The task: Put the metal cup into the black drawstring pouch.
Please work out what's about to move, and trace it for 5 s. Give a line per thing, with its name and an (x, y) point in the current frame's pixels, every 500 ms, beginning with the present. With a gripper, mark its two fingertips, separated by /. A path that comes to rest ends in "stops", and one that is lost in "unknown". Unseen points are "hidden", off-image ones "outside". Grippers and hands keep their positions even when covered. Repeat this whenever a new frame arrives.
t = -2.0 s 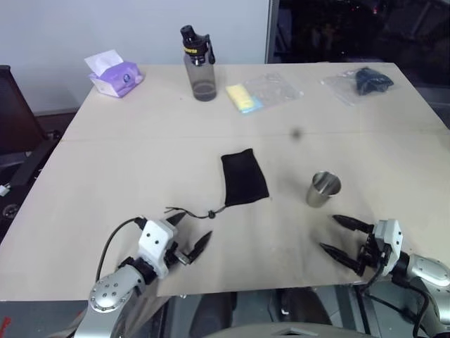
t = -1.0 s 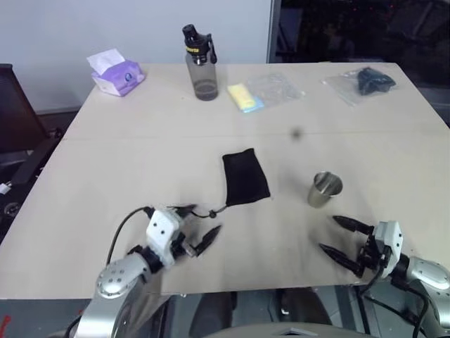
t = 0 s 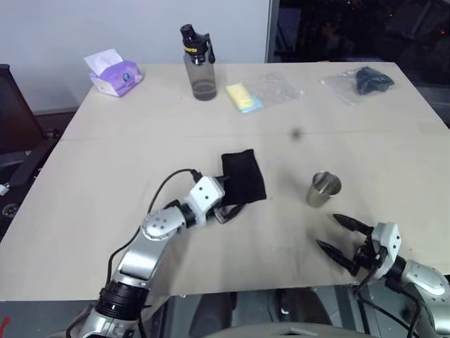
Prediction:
black drawstring pouch: (243, 178) (234, 172) (237, 173) (236, 170) (238, 168) (240, 164) (248, 163) (253, 138) (251, 125) (257, 146) (279, 173)
metal cup: (323, 189) (323, 189) (322, 189) (326, 191) (324, 181) (321, 158) (286, 158) (284, 159) (280, 134) hidden hidden
left gripper: (231, 177)/(249, 199) (236, 179)/(240, 192) (239, 184)/(243, 189) (239, 173)/(244, 177) (241, 170)/(246, 173) (243, 165)/(248, 168) (261, 150)/(265, 154) (274, 147)/(278, 150) (276, 143)/(280, 145) (288, 142)/(292, 145) (285, 149)/(290, 152)
right gripper: (332, 214)/(316, 239) (333, 212)/(315, 238) (335, 194)/(315, 221) (326, 172)/(312, 208) (319, 174)/(313, 201) (310, 161)/(307, 170) (277, 161)/(274, 170) (273, 159)/(269, 168) (271, 140)/(266, 148) (256, 156)/(253, 163) (271, 170)/(266, 184)

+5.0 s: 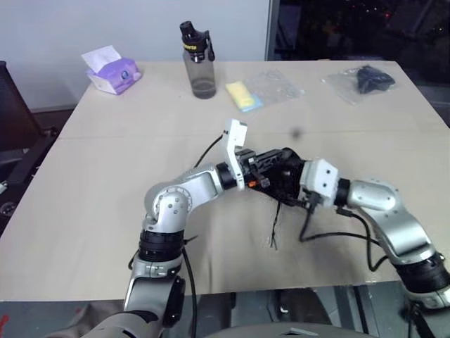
black drawstring pouch: (279, 173) (283, 166) (286, 161) (281, 158) (278, 143) (295, 142) (260, 150) (273, 147) (260, 152) (272, 155) (283, 158)
left gripper: (285, 149)/(290, 152) (285, 144)/(290, 147) (290, 141)/(294, 144) (282, 132)/(290, 136) (267, 103)/(289, 112) (262, 118)/(284, 138) (274, 103)/(300, 130) (291, 87)/(297, 92) (292, 90)/(297, 95) (292, 86)/(297, 103) (291, 82)/(297, 111)
right gripper: (271, 170)/(266, 184) (306, 164)/(291, 189) (268, 184)/(253, 199) (261, 179)/(259, 183) (267, 125)/(265, 130) (289, 87)/(286, 93) (270, 97)/(267, 103) (266, 107)/(264, 112) (266, 106)/(264, 111) (265, 99)/(263, 103) (263, 92)/(261, 96)

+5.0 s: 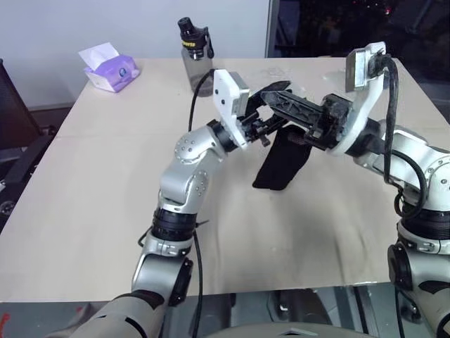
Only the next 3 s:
black drawstring pouch: (283, 158) (272, 148) (279, 141) (312, 143) (288, 156) (268, 187) (268, 187)
left gripper: (291, 82)/(297, 111) (283, 89)/(292, 99) (299, 98)/(306, 105) (288, 117)/(311, 143) (250, 151)/(270, 174) (205, 185)/(225, 205) (191, 193)/(211, 213)
right gripper: (263, 92)/(261, 96) (269, 78)/(266, 82) outside (316, 0)/(314, 0) (301, 59)/(297, 65) (322, 158)/(319, 171) (349, 192)/(342, 206)

